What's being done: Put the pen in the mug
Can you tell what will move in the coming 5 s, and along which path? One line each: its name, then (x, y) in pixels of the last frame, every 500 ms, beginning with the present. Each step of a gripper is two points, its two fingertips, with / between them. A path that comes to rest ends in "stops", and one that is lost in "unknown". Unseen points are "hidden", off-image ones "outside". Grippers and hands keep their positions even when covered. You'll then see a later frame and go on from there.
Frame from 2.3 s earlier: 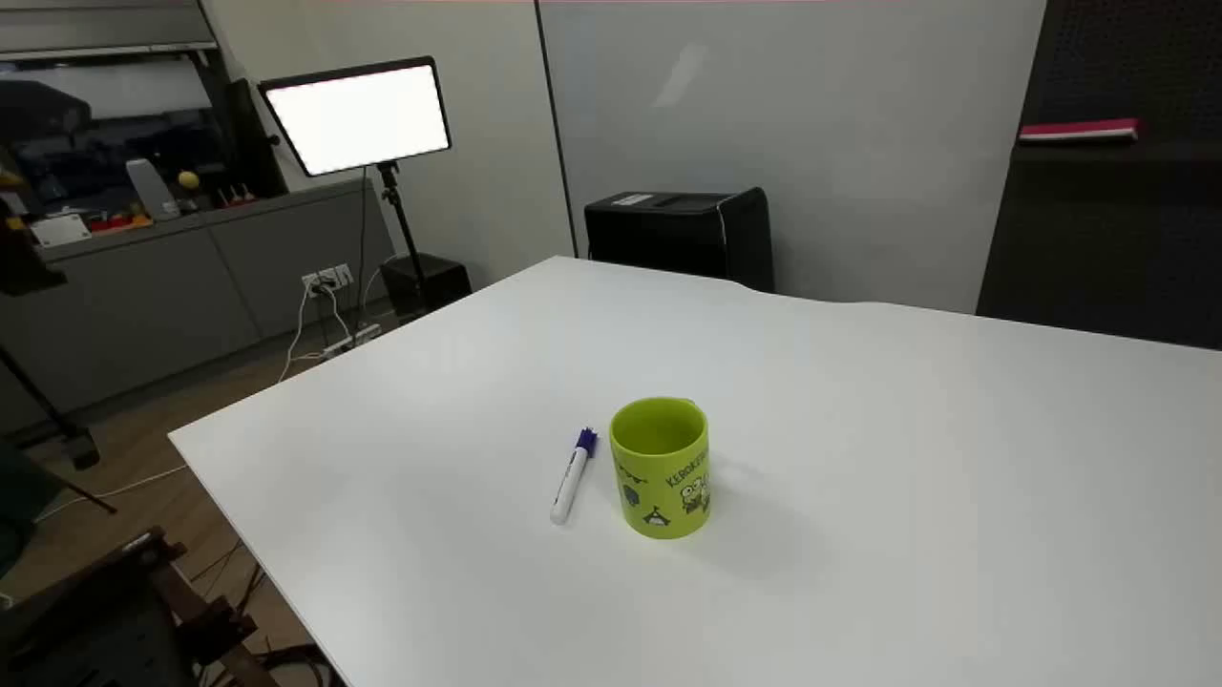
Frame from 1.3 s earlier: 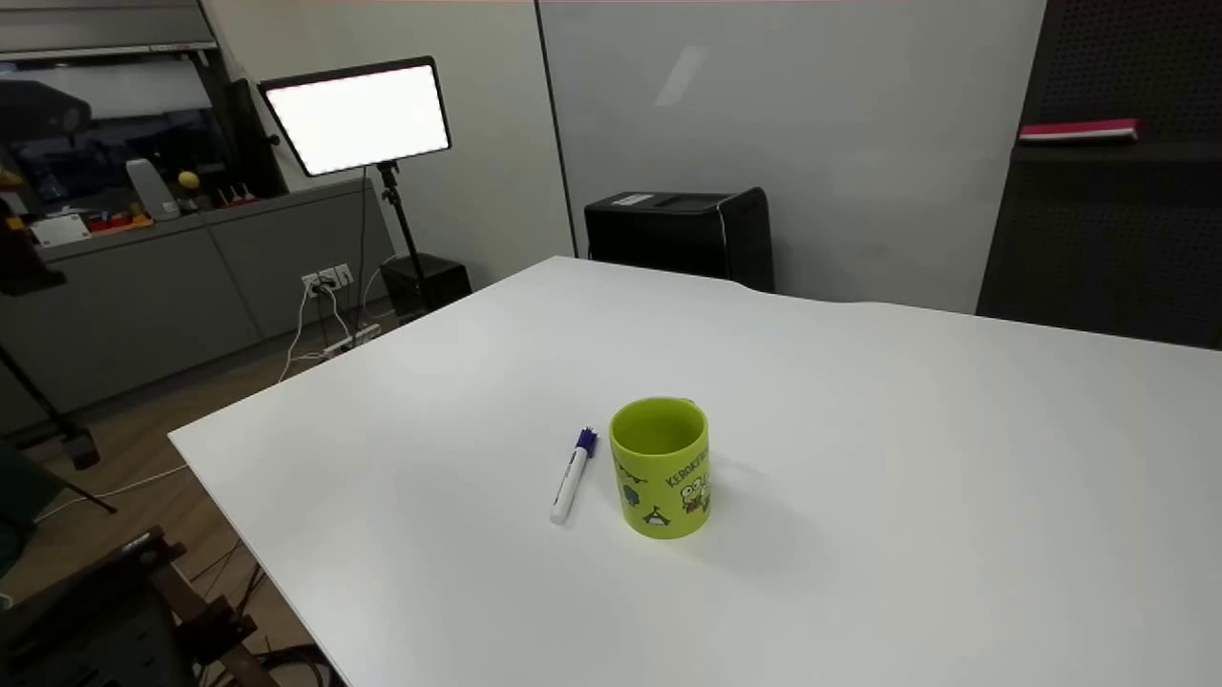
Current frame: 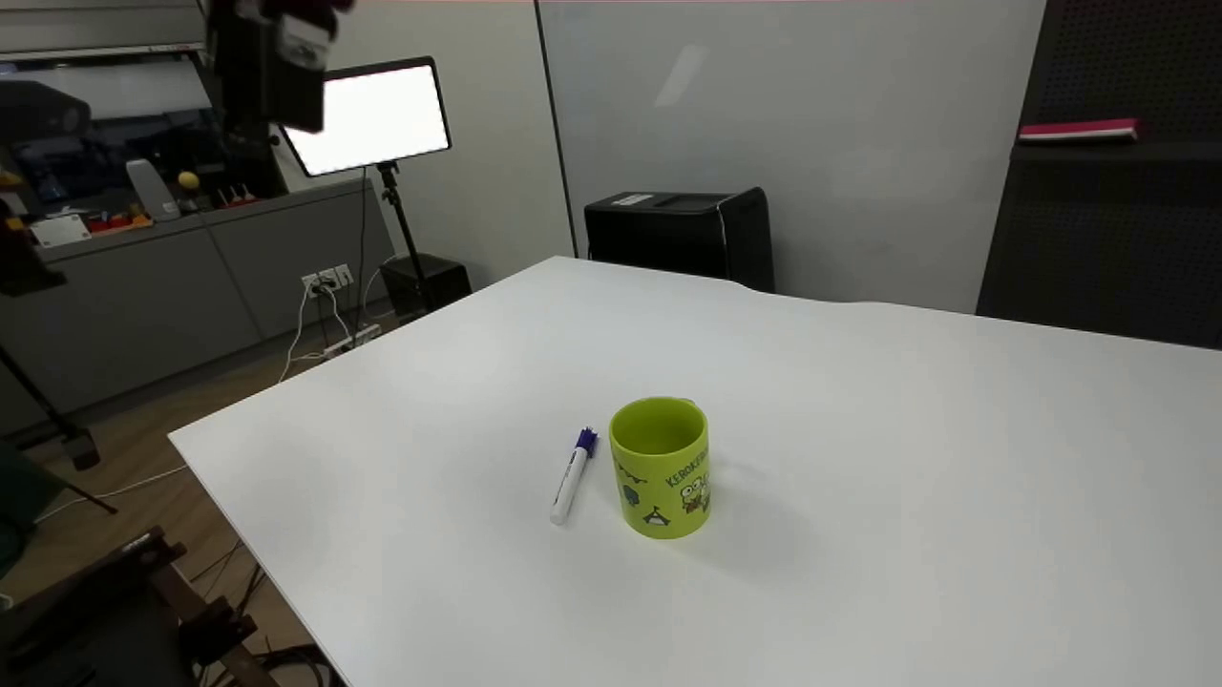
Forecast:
gripper: (301, 126)/(253, 150) (450, 230)/(380, 217) (470, 250)/(379, 245) (511, 248)/(413, 261) (513, 250)/(414, 262) (512, 256)/(414, 267) (537, 309)/(443, 315) (579, 368)/(488, 372) (602, 400)/(513, 404) (596, 417)/(508, 421) (609, 424)/(522, 427)

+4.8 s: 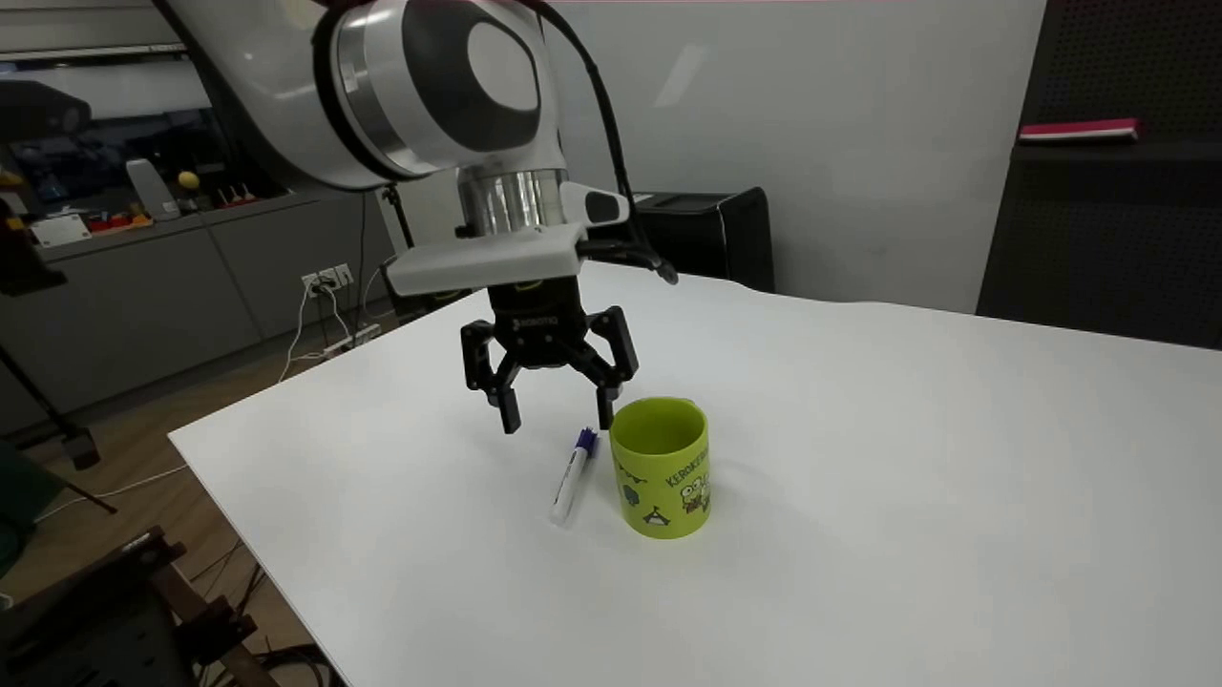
green cartoon mug: (661, 468) (666, 466) (664, 466) (664, 466) (664, 466) (664, 466) (664, 466) (682, 471) (712, 480) stops
gripper: (605, 423)/(518, 426) (614, 425)/(527, 427) (600, 414)/(516, 414) (603, 413)/(522, 413) (614, 426)/(536, 424) (606, 436)/(530, 432) (593, 452)/(519, 446) (599, 463)/(524, 457) (631, 483)/(552, 473) (626, 462)/(549, 454) (610, 444)/(534, 440)

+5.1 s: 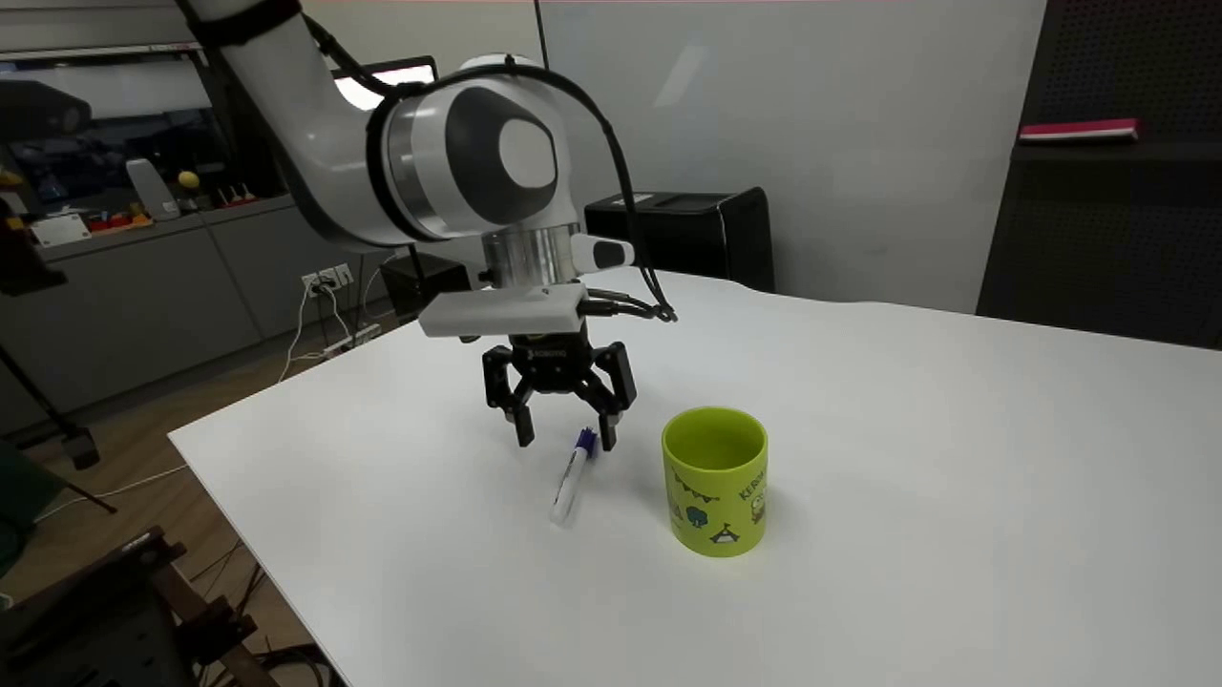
white marker pen with blue cap: (573, 475) (573, 475) (573, 475) (573, 475) (579, 475) (591, 478) (605, 464) (623, 430) (650, 378) (682, 348) (696, 351)
gripper: (607, 443)/(532, 440) (606, 442)/(530, 439) (605, 451)/(529, 447) (620, 468)/(547, 466) (603, 477)/(567, 476) (603, 477)/(585, 477) (617, 475)/(599, 475) (634, 434)/(615, 434) (655, 380)/(635, 381) (715, 342)/(694, 347) (715, 356)/(696, 361)

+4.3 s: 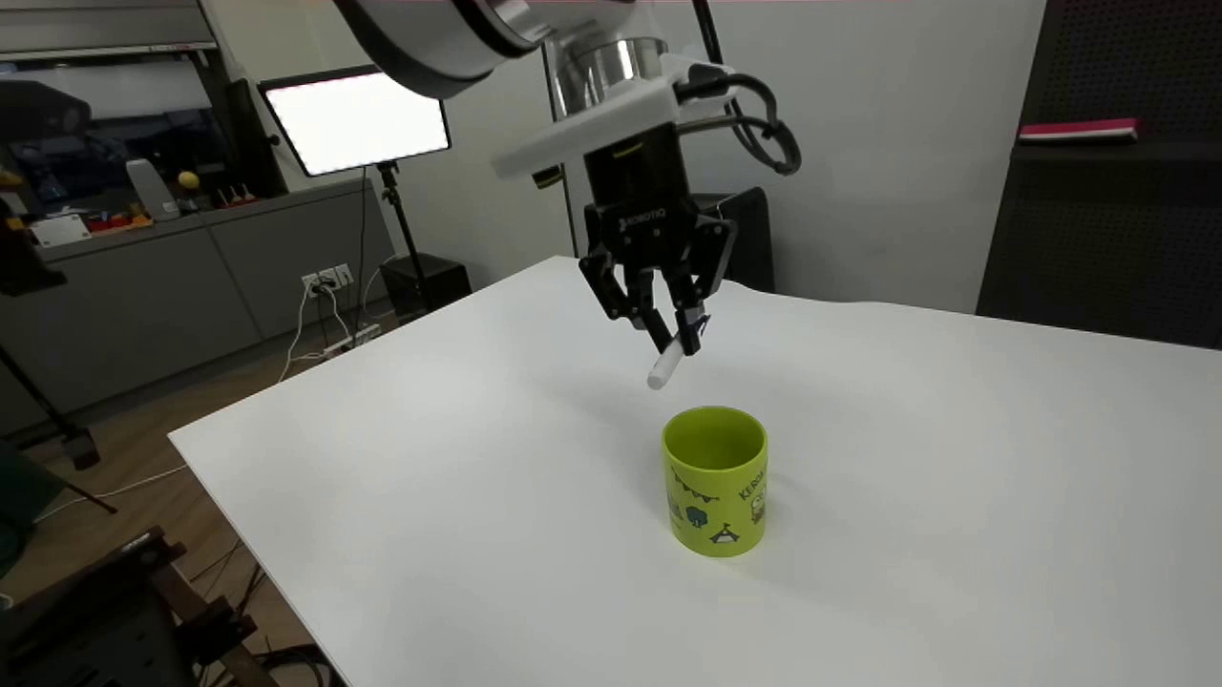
white marker pen with blue cap: (678, 347) (691, 350) (705, 352) (702, 391) (714, 417) (720, 429) (723, 438) (704, 432) (681, 430) stops
green cartoon mug: (716, 481) (716, 481) (716, 481) (713, 482) (709, 487) (708, 485) (708, 480) (707, 458) (685, 458) stops
gripper: (690, 351)/(668, 353) (721, 350)/(700, 356) (721, 349)/(704, 356) (707, 385)/(691, 390) (723, 419)/(706, 422) (729, 421)/(713, 424) (740, 417)/(705, 422) (748, 414)/(677, 422) (726, 416)/(653, 422) (738, 410)/(664, 423) (759, 400)/(680, 422)

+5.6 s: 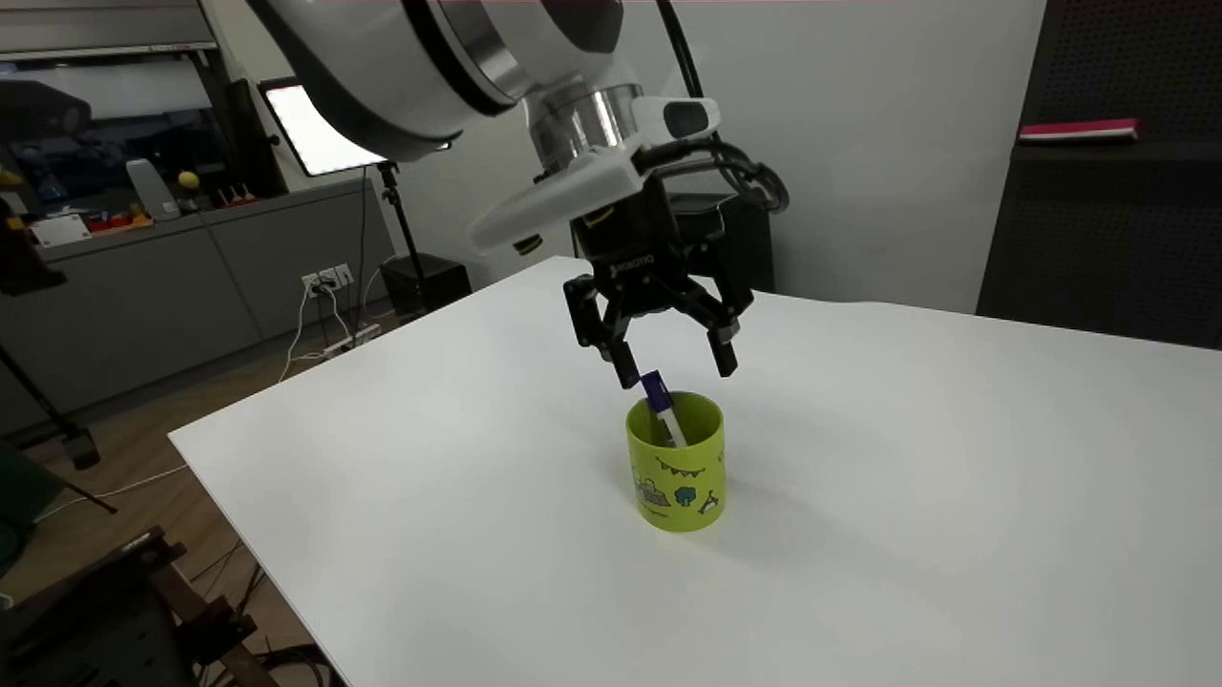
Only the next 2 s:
gripper: (726, 369)/(637, 381) (661, 368)/(575, 372) (640, 360)/(557, 366) stops

